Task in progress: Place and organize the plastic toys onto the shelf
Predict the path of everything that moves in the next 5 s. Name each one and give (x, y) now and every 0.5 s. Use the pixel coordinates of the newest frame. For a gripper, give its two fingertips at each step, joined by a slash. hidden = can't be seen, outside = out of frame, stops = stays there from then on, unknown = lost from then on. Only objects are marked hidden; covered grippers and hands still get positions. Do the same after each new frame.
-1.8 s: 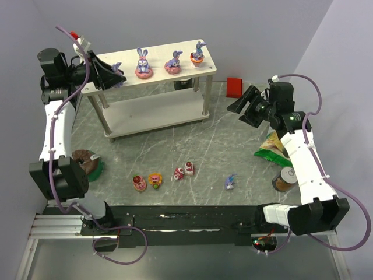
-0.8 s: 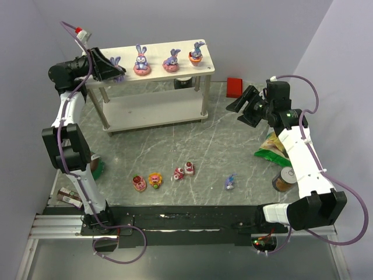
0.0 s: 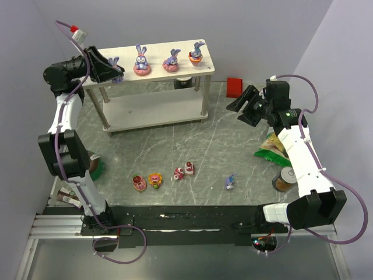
small purple bunny toy: (115, 70) (110, 55) (112, 59) (115, 63) (117, 66) (116, 64) stops
robot's left gripper: (123, 69)/(123, 73) (113, 49)/(119, 55) (120, 62)/(124, 66) (122, 64)/(125, 68) (122, 64)/(125, 69) (117, 62)/(127, 72) (112, 63)/(125, 74) (108, 67)/(121, 77) (107, 68)/(116, 74) (105, 69)/(112, 73) (105, 69)/(112, 72)

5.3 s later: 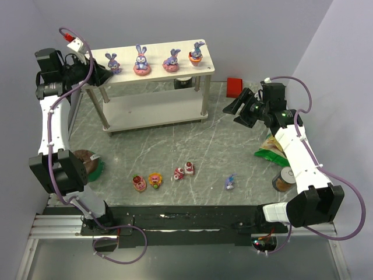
blue-eared bunny toy: (230, 183) (230, 183) (230, 183) (229, 182) (228, 182) (222, 164) (216, 144) (217, 137) (216, 133) (201, 117) (160, 98)
robot's left gripper: (104, 68)/(112, 73) (96, 72)/(112, 80) (152, 98)/(160, 119) (172, 112)/(180, 129) (175, 114)/(185, 130) (193, 130)/(204, 144) (207, 131)/(219, 142) (214, 132)/(221, 138) (215, 132)/(221, 137) (207, 123)/(212, 127) (158, 89)/(163, 94)
robot's right gripper: (224, 110)/(234, 119) (226, 120)/(238, 128) (227, 164)/(243, 170) (222, 170)/(233, 175) (226, 175)/(226, 175) (223, 155)/(223, 155) (220, 138)/(220, 138) (219, 132)/(219, 132) (219, 130)/(219, 130) (220, 114)/(230, 127) (227, 109)/(237, 122)

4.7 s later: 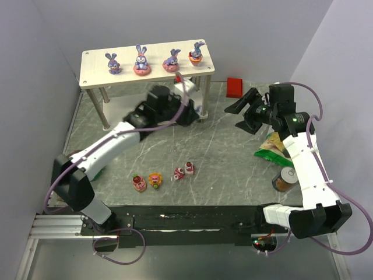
blue-eared bunny toy: (196, 111) (142, 91) (112, 79) (100, 73) (90, 68) stops
robot's left gripper: (193, 111)/(198, 116) (139, 84)/(145, 89) (96, 74)/(101, 77) (94, 71)/(96, 73) (92, 67)/(93, 69) (92, 67)/(93, 69) (95, 64)/(96, 66) (94, 66)/(95, 68) (94, 66)/(95, 69) (94, 66)/(95, 70) (82, 67)/(84, 71)
robot's right gripper: (226, 110)/(236, 123) (226, 109)/(236, 122) (223, 104)/(233, 117) (222, 102)/(231, 115) stops

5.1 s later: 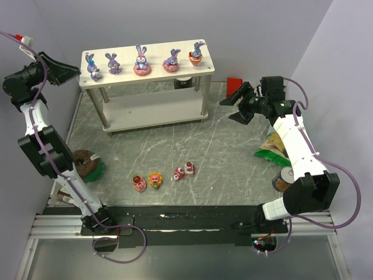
robot's left gripper: (78, 68)/(80, 71) (72, 54)/(78, 61) (50, 49)/(65, 46) (79, 75)/(92, 66) (84, 74)/(93, 68) (85, 68)/(92, 65) (90, 65)/(96, 64) (88, 64)/(93, 64) (93, 63)/(97, 64) (84, 64)/(88, 66) (86, 64)/(90, 65)
robot's right gripper: (221, 103)/(229, 116) (220, 103)/(229, 116) (219, 107)/(228, 119) (219, 108)/(227, 120) (218, 110)/(227, 122) (218, 113)/(226, 125) stops

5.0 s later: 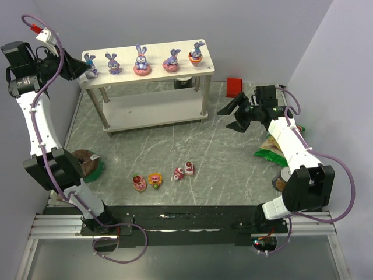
strawberry cake slice toy: (189, 169) (189, 169) (189, 169) (189, 169) (189, 169) (189, 169) (189, 169) (189, 169) (190, 159) (192, 154) (193, 154)
robot's left gripper: (86, 64)/(90, 65) (85, 63)/(91, 66) (81, 63)/(94, 68) (73, 67)/(92, 71) (115, 98)/(128, 105) (129, 122)/(144, 127) (130, 127)/(145, 130) (133, 125)/(148, 128) (132, 122)/(148, 127) stops
robot's right gripper: (218, 113)/(227, 125) (218, 113)/(227, 125) (218, 113)/(227, 125) (216, 116)/(228, 127) (197, 133)/(212, 136) (195, 165)/(208, 161) (187, 171)/(194, 161) (186, 169)/(191, 162) (187, 155)/(194, 152) (186, 156)/(202, 150) (186, 156)/(195, 144)

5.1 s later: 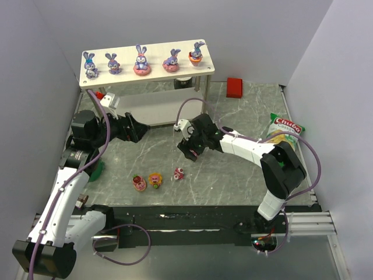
strawberry cake slice toy: (193, 153) (192, 154) (193, 154) (196, 152) (201, 149) (204, 149) (204, 149) (202, 150) (198, 145) (191, 131) (185, 118)
robot's right gripper: (186, 156)/(193, 144) (187, 153)/(190, 144) (188, 152)/(190, 148) (195, 146)/(199, 144) (192, 140)/(207, 140) (200, 140)/(214, 136) (195, 146)/(207, 140) (197, 150)/(206, 146) (192, 146)/(201, 142) (181, 121)/(190, 119) (180, 117)/(189, 115)

